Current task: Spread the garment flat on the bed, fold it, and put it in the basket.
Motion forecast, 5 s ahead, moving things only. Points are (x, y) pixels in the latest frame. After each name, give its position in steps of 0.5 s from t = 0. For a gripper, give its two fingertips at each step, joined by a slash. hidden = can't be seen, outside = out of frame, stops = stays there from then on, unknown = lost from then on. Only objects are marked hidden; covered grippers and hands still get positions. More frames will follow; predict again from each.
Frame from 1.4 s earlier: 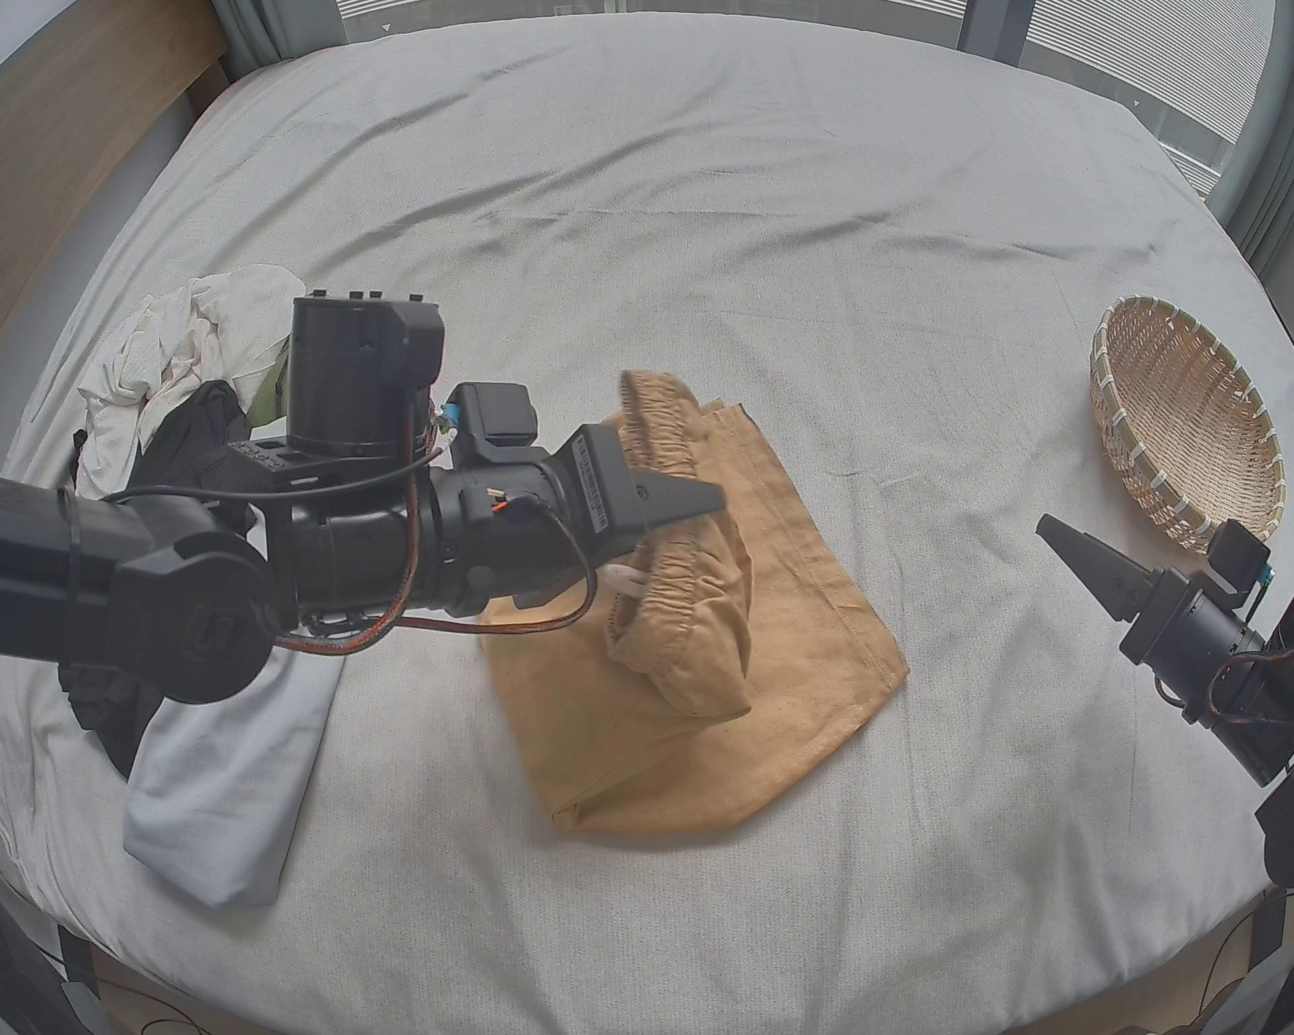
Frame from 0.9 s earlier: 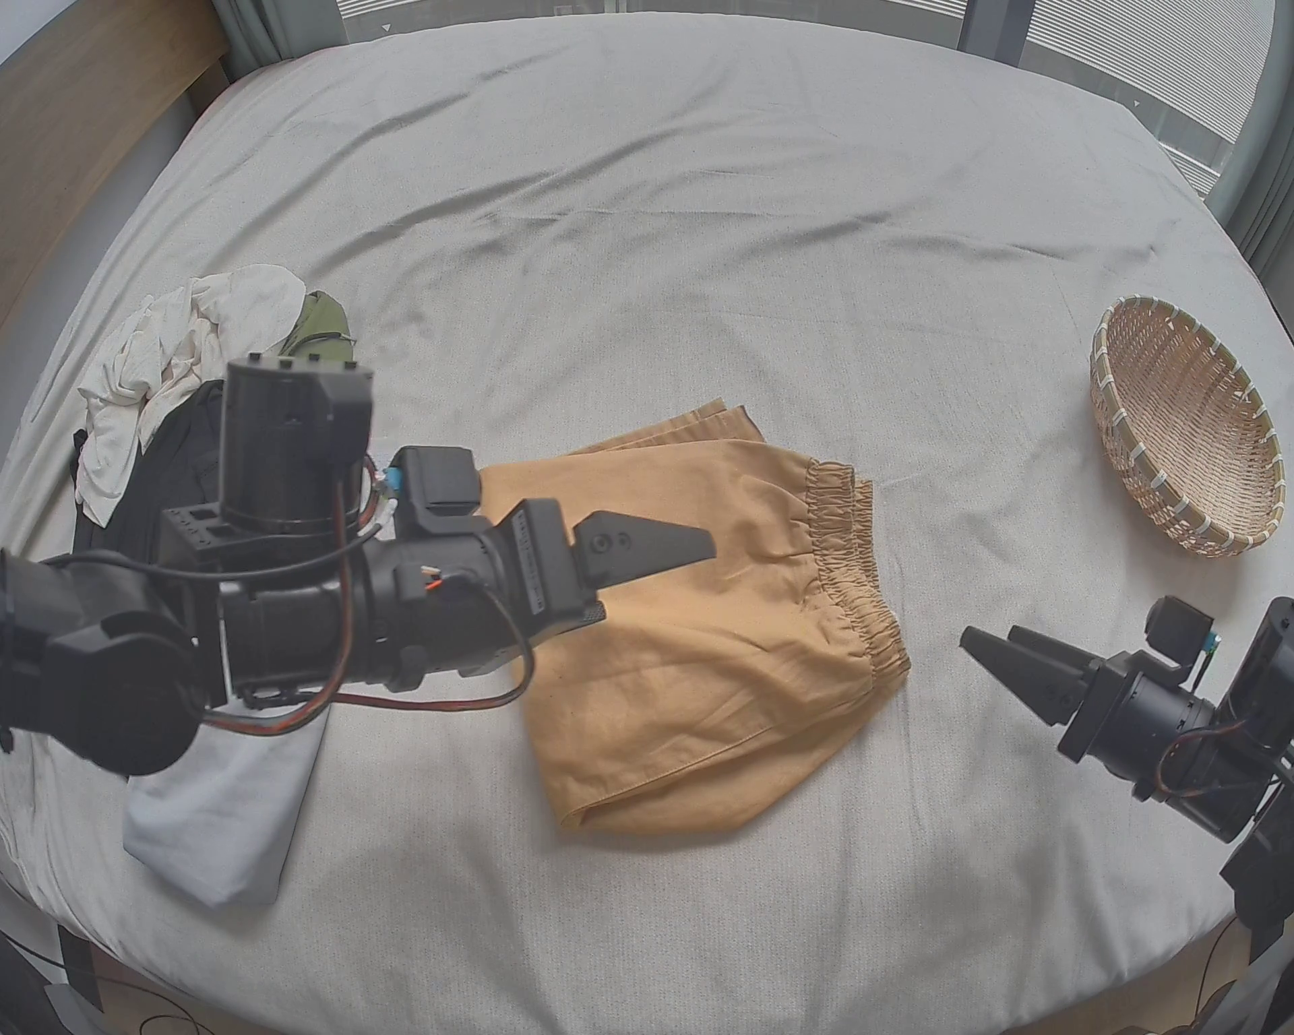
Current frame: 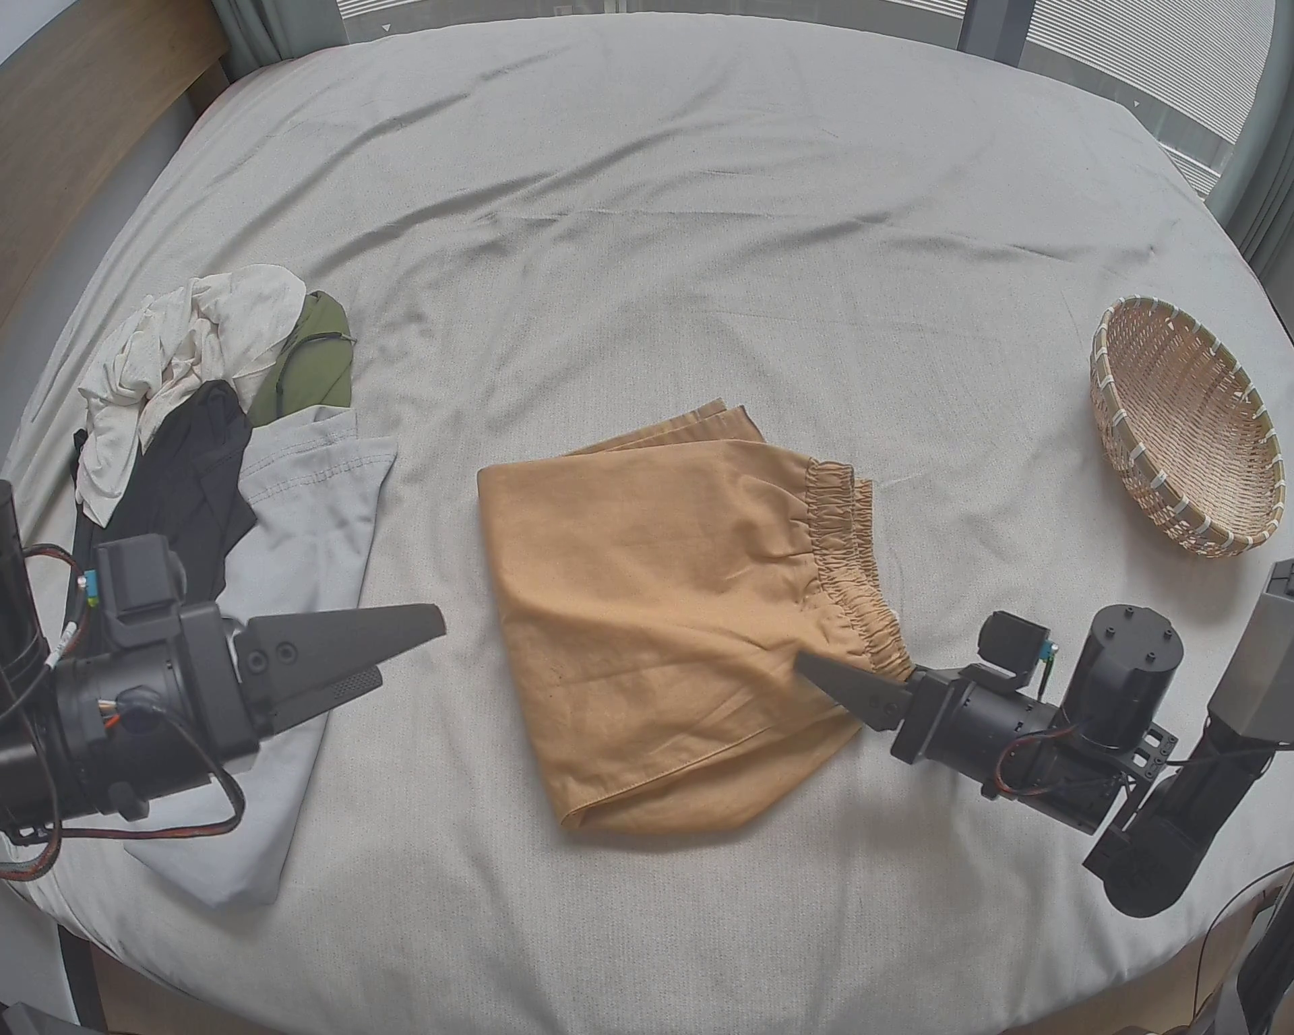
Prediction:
tan shorts: (683, 623) (679, 621) (736, 590) (819, 542) (934, 419) (1049, 295) (1167, 264) (1195, 300) (1199, 345) (1202, 390) (1200, 415)
robot's left gripper: (369, 671)/(425, 620) (328, 699)/(372, 652) (329, 707)/(372, 656) (334, 720)/(377, 674) (335, 723)/(377, 680) (336, 732)/(379, 692) (337, 740)/(381, 702) (337, 745)/(379, 709) (338, 755)/(380, 723) (337, 755)/(378, 725) (329, 743)/(362, 720)
robot's right gripper: (799, 642)/(860, 644) (774, 632)/(807, 635) (854, 540)/(862, 543) (921, 446)/(925, 451) (1016, 268)/(1020, 281) (1130, 169)/(1139, 184) (1232, 188)/(1242, 202) (1250, 236)/(1259, 249) (1258, 302)/(1267, 313) (1241, 311)/(1287, 360) (1239, 303)/(1284, 349)

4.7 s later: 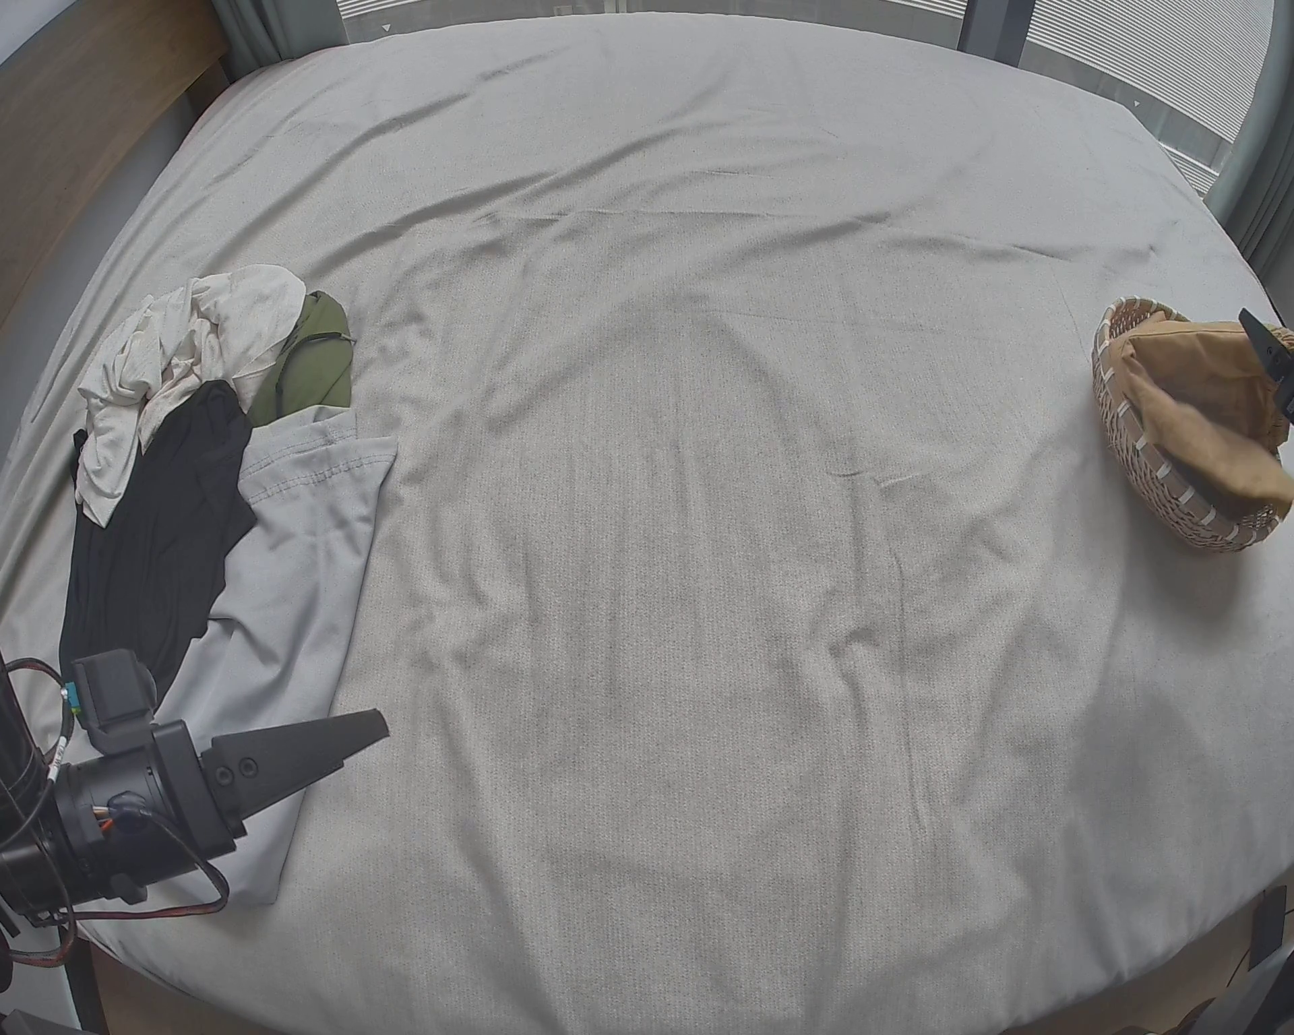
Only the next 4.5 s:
tan shorts: (1203, 408) (1198, 420) (1193, 431) stops
robot's left gripper: (336, 755)/(377, 726) (309, 762)/(312, 774) (221, 872)/(169, 968) (161, 910)/(151, 1018) (108, 875)/(184, 953) (59, 866)/(151, 917) stops
robot's right gripper: (1250, 305)/outside (1226, 390)/(1263, 418) (1261, 753)/(1289, 698) (1223, 857)/(1293, 798) (1225, 862)/(1293, 801) (1240, 844)/outside (1246, 836)/outside (1233, 852)/outside (1221, 860)/(1289, 812) (1221, 862)/(1289, 815)

